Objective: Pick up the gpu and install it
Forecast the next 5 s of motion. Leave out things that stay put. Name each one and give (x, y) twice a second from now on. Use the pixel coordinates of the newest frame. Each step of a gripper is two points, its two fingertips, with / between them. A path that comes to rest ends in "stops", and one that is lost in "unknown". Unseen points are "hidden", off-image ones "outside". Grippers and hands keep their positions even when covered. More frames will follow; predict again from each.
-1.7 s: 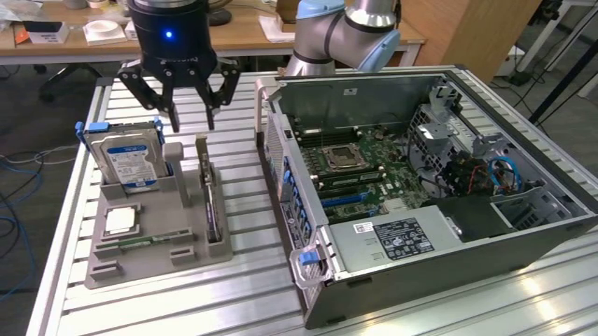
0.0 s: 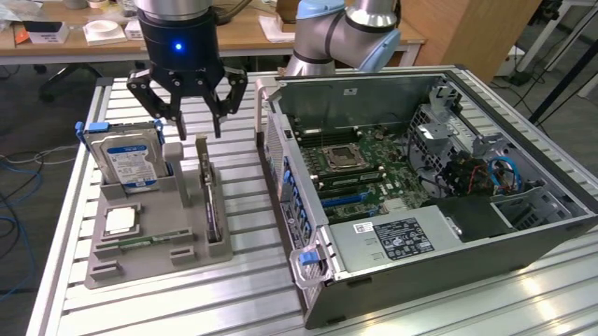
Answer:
gripper: (216, 136)/(185, 137) (217, 138)/(186, 140) (219, 141)/(188, 143) (220, 144)/(189, 147) (221, 148)/(190, 150) (223, 151)/(192, 153) (224, 154)/(193, 156) (225, 157)/(195, 159) (226, 160)/(195, 162) (226, 162)/(196, 165) (226, 165)/(196, 167)

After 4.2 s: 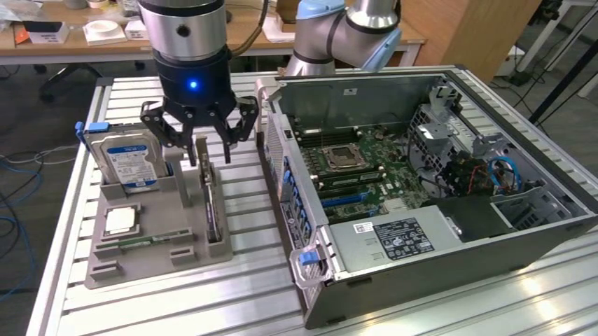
gripper: (226, 161)/(195, 163) (226, 163)/(196, 166) (227, 166)/(196, 168) (227, 168)/(197, 171) (227, 171)/(197, 173) (227, 173)/(198, 176) (227, 175)/(198, 178) (227, 178)/(198, 180) (227, 179)/(198, 182) stops

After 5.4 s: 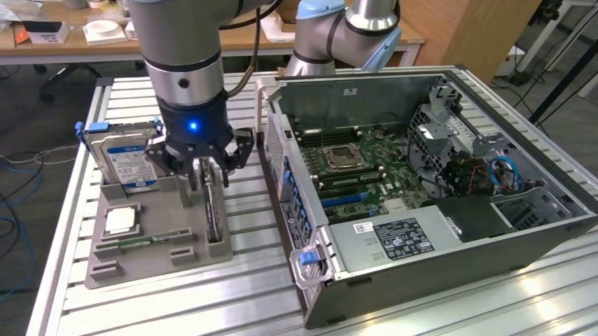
gripper: (225, 185)/(196, 188) (224, 187)/(196, 190) (224, 189)/(196, 192) (224, 190)/(196, 193) (224, 192)/(196, 195) (223, 194)/(196, 197) (224, 196)/(196, 199) (224, 198)/(197, 202) stops

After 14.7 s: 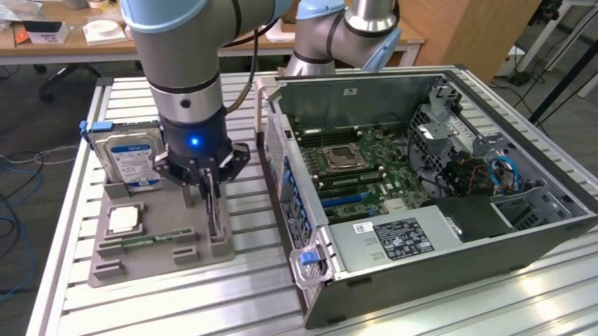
graphics card: (210, 187) (210, 185) (209, 184) (209, 184) (209, 182) (209, 179) (208, 177) (208, 175) (207, 173) stops
gripper: (216, 195)/(206, 196) (216, 192)/(205, 194) (216, 192)/(205, 193) (216, 192)/(205, 193) (216, 191)/(205, 192) (215, 188)/(204, 189) (215, 186)/(204, 187) (215, 184)/(204, 185) (214, 182)/(203, 184) stops

